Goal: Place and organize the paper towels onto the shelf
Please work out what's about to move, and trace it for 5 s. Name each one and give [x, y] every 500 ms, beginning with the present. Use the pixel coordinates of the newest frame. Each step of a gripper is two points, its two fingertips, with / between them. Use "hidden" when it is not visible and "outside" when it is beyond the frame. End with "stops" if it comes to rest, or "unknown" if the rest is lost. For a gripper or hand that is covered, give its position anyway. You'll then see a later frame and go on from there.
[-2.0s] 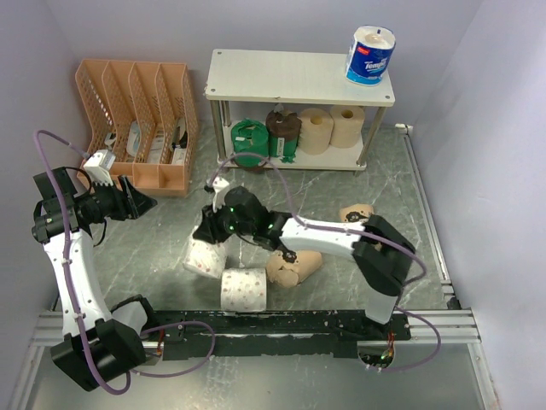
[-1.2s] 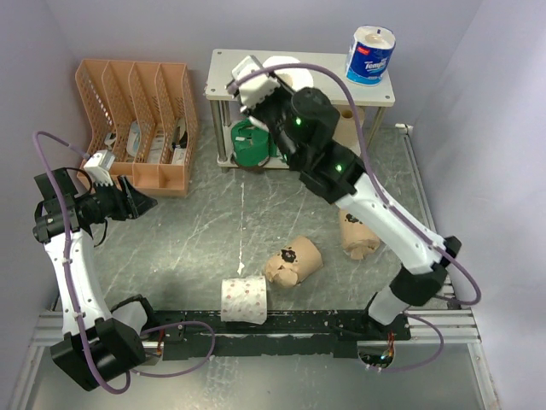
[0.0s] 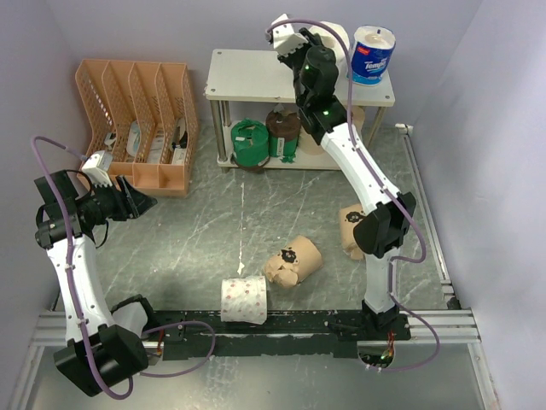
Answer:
white dotted paper roll: [244, 300] [244, 300] [244, 300] [244, 300] [244, 300] [244, 300] [244, 300] [244, 300] [249, 300] [255, 300] [269, 274]
left gripper: [157, 202]/[142, 196] [155, 201]/[141, 195] [157, 205]/[145, 197] [193, 240]/[193, 218] [214, 275]/[224, 246] [221, 291]/[236, 260] [222, 300]/[242, 267] [215, 303]/[241, 269] [223, 299]/[241, 272] [232, 293]/[241, 278] [247, 268]/[252, 260]
right gripper: [313, 50]/[320, 37] [269, 105]/[281, 93] [228, 165]/[247, 157] [269, 191]/[291, 209] [301, 195]/[324, 229] [312, 197]/[332, 231] [320, 197]/[338, 233] [319, 199]/[338, 234] [320, 199]/[338, 235] [320, 200]/[339, 236] [331, 199]/[350, 237]

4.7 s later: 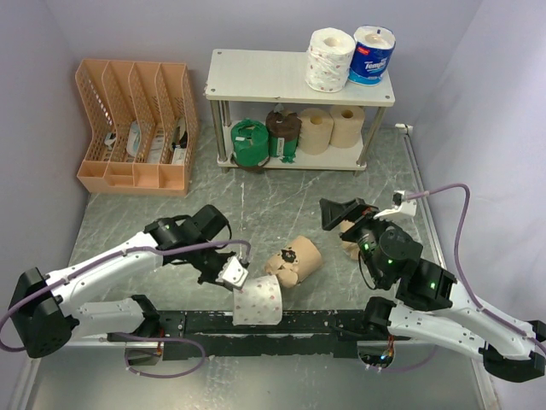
white dotted paper roll: [258, 300] [279, 244] [301, 180] [299, 131] [289, 88] [279, 45] [286, 47] [291, 51] [293, 56] [288, 58] [286, 59]
left gripper: [236, 290]/[241, 280] [258, 244]/[262, 236] [281, 194]/[283, 187] [283, 150]/[285, 144] [278, 109]/[281, 101] [272, 67]/[277, 59] [281, 69]/[285, 60] [287, 72]/[291, 64] [289, 75]/[293, 67] [290, 79]/[296, 55] [270, 126]/[284, 102]
right gripper: [321, 200]/[340, 237] [342, 198]/[361, 237] [366, 194]/[383, 237] [377, 196]/[394, 240] [384, 199]/[399, 244] [390, 202]/[405, 247] [394, 205]/[408, 249] [397, 207]/[410, 250] [398, 207]/[410, 250] [395, 207]/[408, 250] [381, 210]/[399, 251]

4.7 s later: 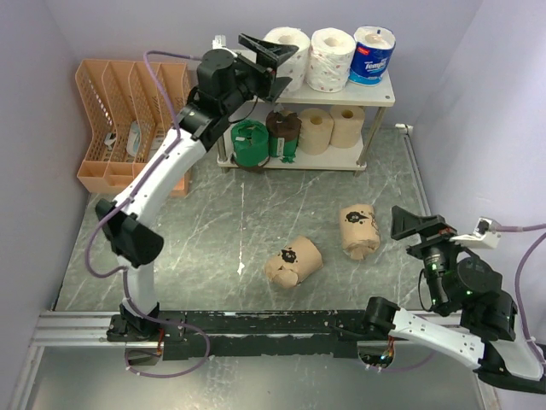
brown paper-wrapped roll: [293, 261] [293, 261] [293, 262] [293, 263] [292, 264] [290, 265] [284, 264] [277, 212] [267, 114] [233, 47] [227, 37]
left gripper: [291, 80]/[298, 49] [251, 169]/[271, 151] [256, 225]/[273, 220] [289, 249]/[306, 234] [304, 262]/[319, 244] [302, 264]/[313, 250] [302, 261]/[308, 253] [292, 213]/[297, 205] [274, 121]/[279, 110] [246, 54]/[251, 43] [237, 38]/[243, 28]
right gripper: [393, 207]/[407, 250] [369, 212]/[392, 252] [351, 215]/[373, 250] [350, 216]/[372, 251] [354, 219]/[377, 255] [364, 222]/[388, 260] [367, 223]/[392, 261] [368, 219]/[393, 258] [369, 213]/[394, 254] stops

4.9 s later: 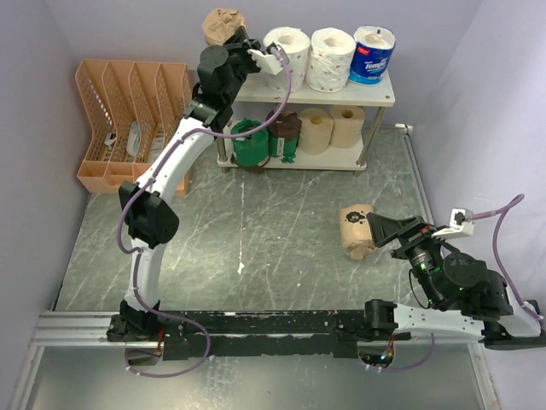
left gripper: [237, 38]/[242, 28] [235, 37]/[244, 26] [232, 36]/[245, 23] [221, 26]/[242, 15] [195, 1]/[236, 2] [267, 109]/[296, 103] [340, 188]/[344, 161] [344, 199]/[348, 176] [348, 210]/[352, 190] [349, 213]/[353, 195] [346, 219]/[350, 204]
right gripper: [367, 214]/[392, 254] [365, 215]/[390, 254] [364, 216]/[388, 255] [363, 216]/[387, 255] [363, 216]/[386, 255] [374, 211]/[396, 252] [386, 208]/[407, 250] [402, 214]/[422, 257] [417, 219]/[437, 263] [419, 221]/[439, 266] [418, 224]/[439, 269]

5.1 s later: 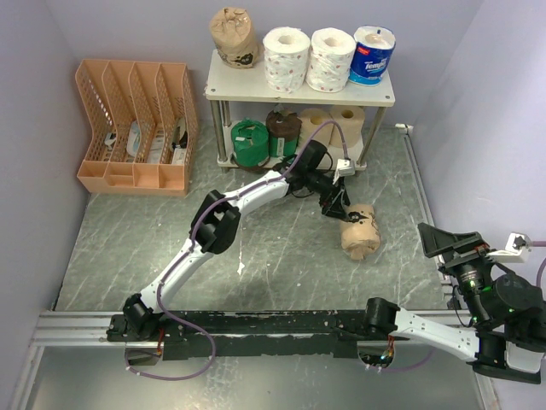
brown paper-wrapped roll: [359, 231] [366, 232] [352, 225] [296, 199] [274, 187] stops
left gripper: [346, 220]/[350, 206] [344, 224]/[348, 216] [333, 217]/[337, 212] [300, 187]/[306, 182] [283, 181]/[297, 178] [275, 198]/[297, 191] [276, 202]/[299, 193] [251, 190]/[268, 182] [236, 194]/[250, 178] [244, 200]/[254, 171] [253, 204]/[269, 173]
right gripper: [418, 225]/[439, 269] [419, 225]/[441, 270] [420, 226]/[442, 271] [420, 225]/[442, 270] [418, 224]/[440, 269] [409, 225]/[430, 268] [407, 225]/[429, 268] [409, 223]/[430, 267] [396, 215]/[417, 258] [384, 211]/[406, 253] [383, 212]/[405, 254]

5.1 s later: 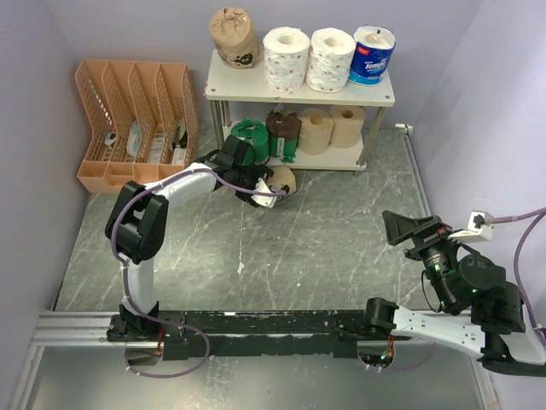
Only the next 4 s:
brown paper-wrapped roll: [273, 185] [273, 188] [260, 212] [259, 163] [256, 104] [241, 68] [232, 59] stops
left gripper: [256, 205]/[273, 173] [258, 191]/[268, 181] [251, 204]/[259, 199] [246, 159]/[252, 154] [236, 111]/[243, 104] [221, 84]/[229, 75] [214, 77]/[220, 66] [217, 78]/[223, 67] [224, 73]/[224, 51]
right gripper: [383, 212]/[405, 255] [384, 214]/[406, 257] [382, 215]/[404, 256] [376, 213]/[398, 255] [367, 212]/[390, 253] [359, 213]/[383, 252] stops

